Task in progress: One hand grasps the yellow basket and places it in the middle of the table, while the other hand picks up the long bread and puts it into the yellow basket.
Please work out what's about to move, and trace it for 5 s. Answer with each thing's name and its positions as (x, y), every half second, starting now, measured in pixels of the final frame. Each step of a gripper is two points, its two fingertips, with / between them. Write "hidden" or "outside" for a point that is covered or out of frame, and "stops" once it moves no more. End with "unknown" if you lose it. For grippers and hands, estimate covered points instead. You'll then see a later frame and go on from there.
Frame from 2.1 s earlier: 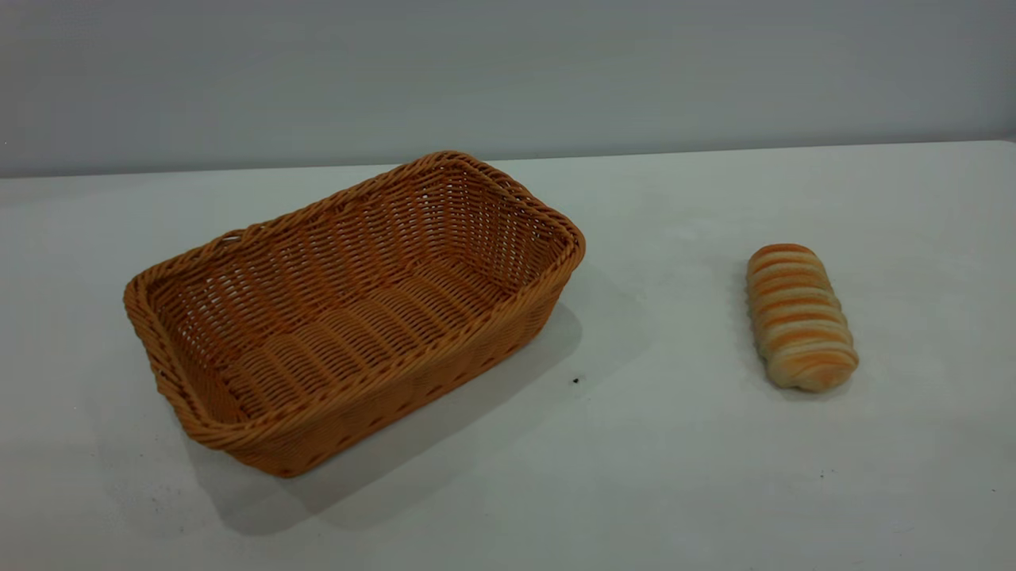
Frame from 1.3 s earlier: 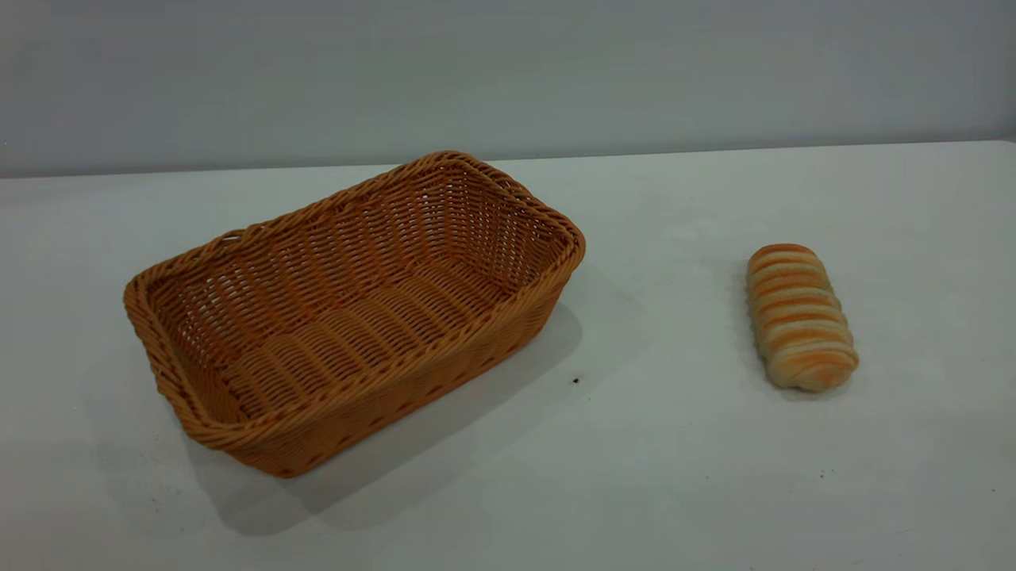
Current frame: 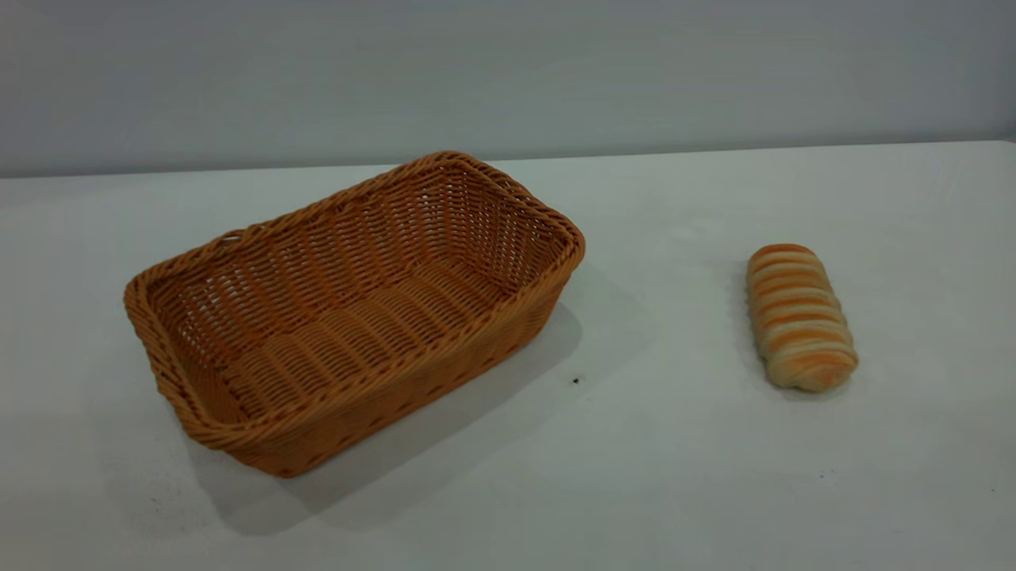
woven wicker basket: (354, 312) (354, 312) (354, 312) (354, 312) (354, 312) (354, 312) (354, 312) (362, 313) (380, 314) (419, 299) (432, 326)
robot's left gripper: outside outside (46, 290)/(130, 264) (130, 351)/(207, 317) (149, 367)/(226, 334) (134, 367)/(211, 334) (121, 378)/(197, 350) (169, 420)/(236, 389) (210, 394)/(222, 388) (236, 331)/(249, 328) (250, 343)/(262, 342)

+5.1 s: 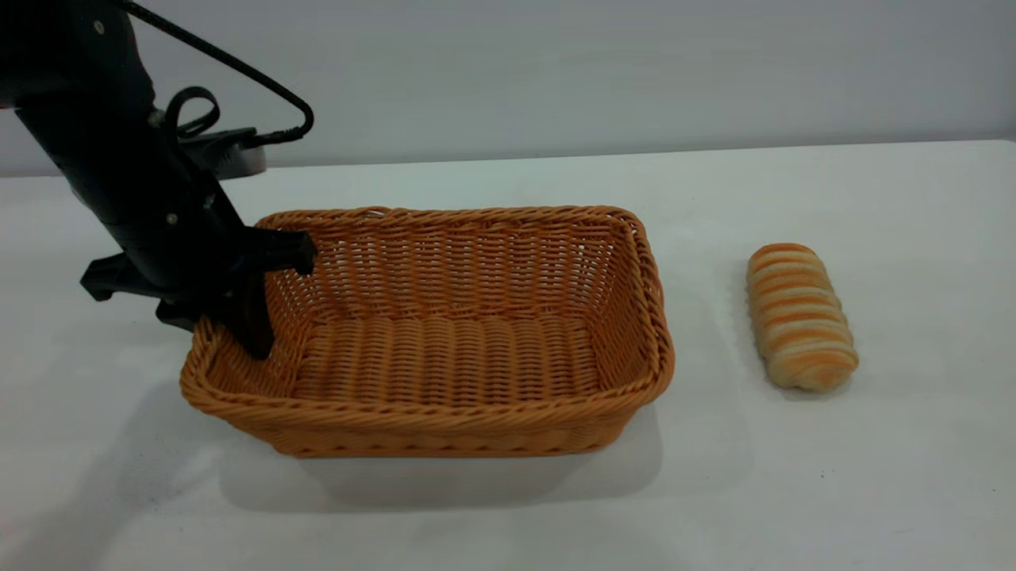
long striped bread: (800, 317) (800, 317) (800, 317) (800, 317) (800, 317) (782, 265) (690, 213) (478, 301) (502, 324) stops
robot's left gripper: (250, 347)/(261, 346) (205, 304)/(252, 304) (108, 147)/(177, 153) (10, 18)/(92, 22) (1, 34)/(83, 39) (1, 35)/(77, 41) (3, 36)/(73, 41) outside/(35, 35) outside outside outside
robot's right gripper: outside outside outside (896, 167)/(935, 165) (819, 271)/(851, 269) (803, 314)/(813, 314) (687, 137)/(689, 138) (484, 154)/(509, 148) (645, 155)/(681, 155) outside outside

